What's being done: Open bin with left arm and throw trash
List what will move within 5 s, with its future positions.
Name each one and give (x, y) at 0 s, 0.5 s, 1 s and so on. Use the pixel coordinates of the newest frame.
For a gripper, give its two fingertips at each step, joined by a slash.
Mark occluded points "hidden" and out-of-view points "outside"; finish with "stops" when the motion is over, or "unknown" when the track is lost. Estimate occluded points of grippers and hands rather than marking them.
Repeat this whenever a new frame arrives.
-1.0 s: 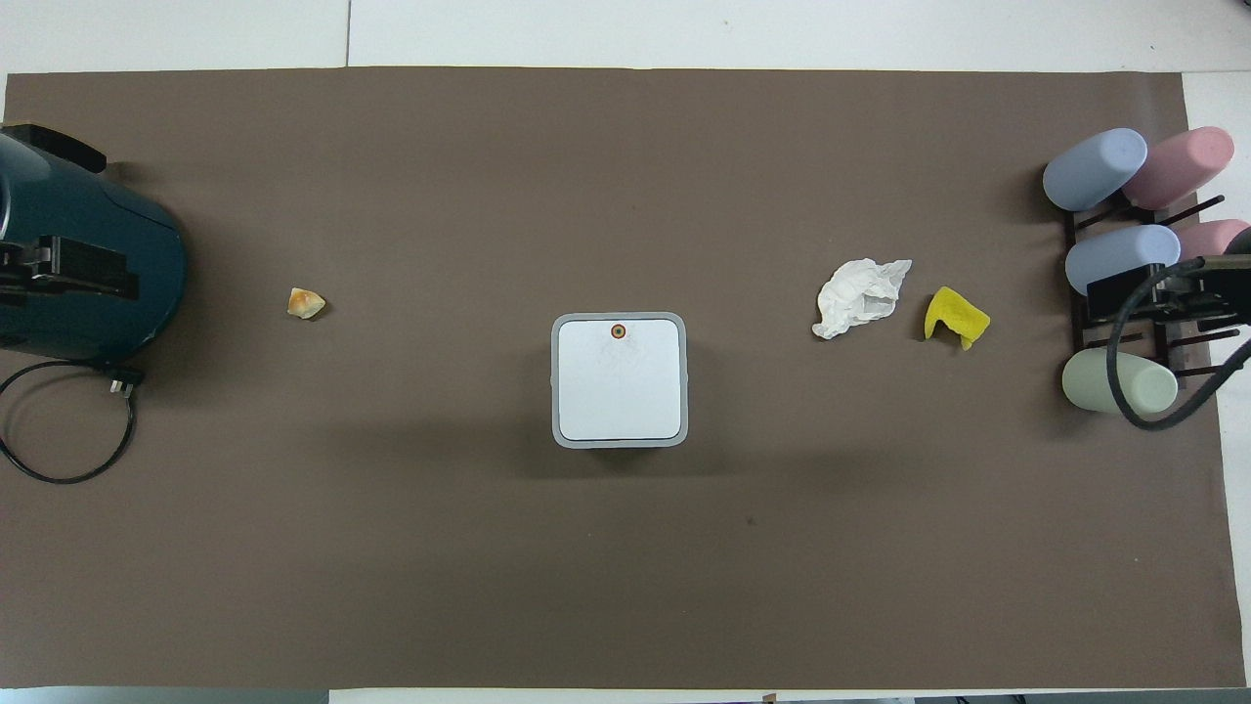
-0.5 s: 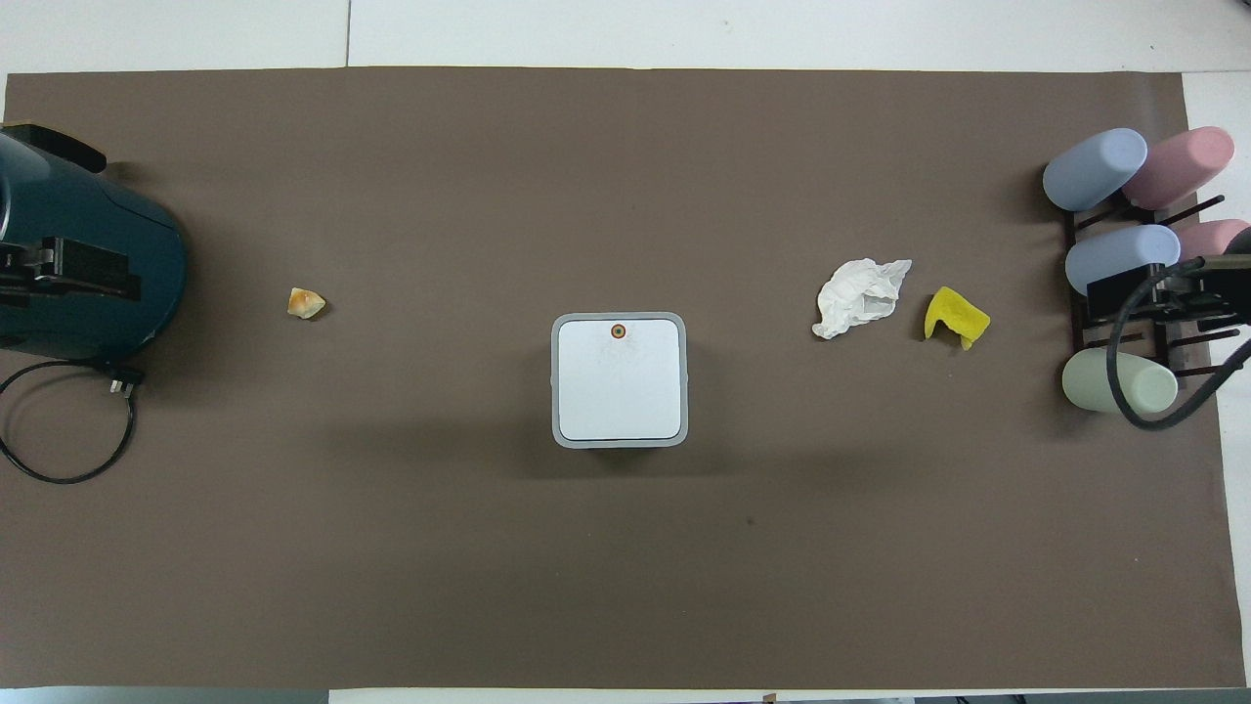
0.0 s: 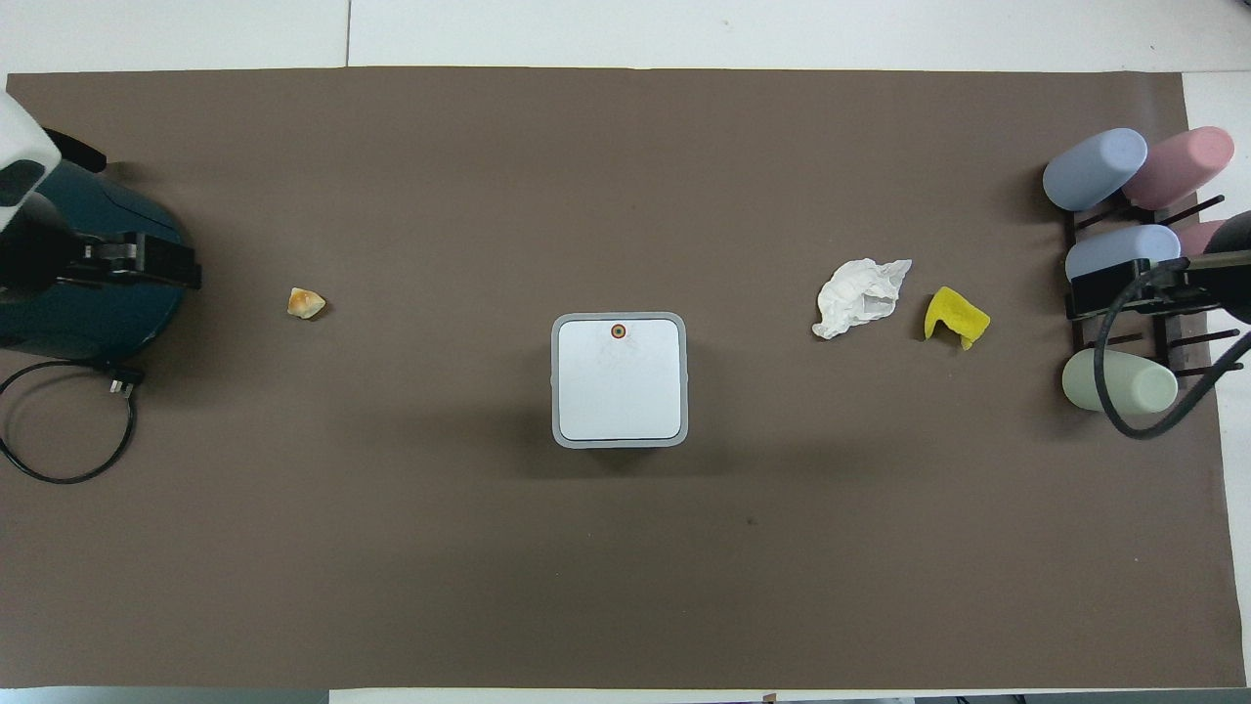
white bin lid: (618, 379) (618, 379) (618, 379) (618, 379) (618, 379) (618, 396) (618, 426) stops
crumpled white tissue: (860, 295) (860, 295) (860, 295) (860, 295) (855, 301) (826, 295) (756, 289) (597, 360) (608, 367) stops
robot's left gripper: (193, 273)/(99, 273) (385, 274)/(384, 274) (601, 295)/(600, 295) (617, 319)/(615, 319) (587, 355)/(586, 355) (457, 385)/(456, 385) (310, 320)/(265, 321) (310, 284)/(237, 287) (335, 300)/(288, 301) (306, 298)/(295, 298) (425, 298)/(418, 299)
robot's right gripper: (1180, 297)/(1072, 303) (1016, 241)/(928, 245) (924, 289)/(850, 284) (888, 286)/(823, 278) (866, 288)/(837, 284) (838, 269)/(834, 268) (701, 278)/(697, 276) (615, 339)/(611, 337) (646, 349)/(602, 328) (816, 271)/(738, 245) (944, 307)/(872, 302)

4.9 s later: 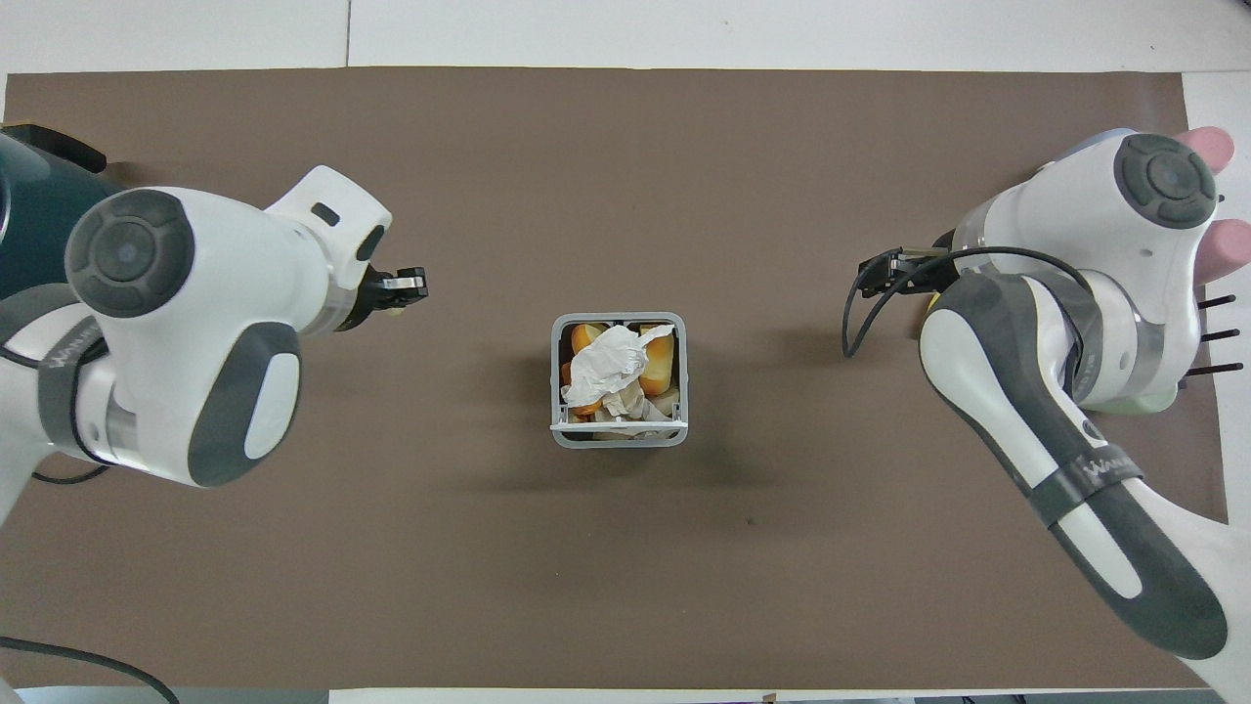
yellow peel piece: (956, 317) (956, 317) (959, 310) (965, 306) (897, 298) (800, 310) (673, 357) (600, 377) (596, 366) stops
robot's left gripper: (384, 293)/(378, 295) (590, 346)/(584, 347) (623, 361)/(616, 362) (631, 361)/(609, 363) (619, 369)/(536, 379) (461, 335)/(373, 350) (268, 309)/(177, 316) (164, 297)/(59, 302) (93, 294)/outside (108, 302)/outside (108, 299)/outside
robot's right gripper: (941, 291)/(868, 284) (979, 307)/(907, 313) (972, 305)/(910, 314) (954, 311)/(947, 312) (955, 281)/(952, 282) (741, 289)/(738, 288) (599, 333)/(596, 332) (621, 371)/(617, 369) (652, 356)/(591, 332) (741, 303)/(657, 269) (1043, 266)/(942, 261)

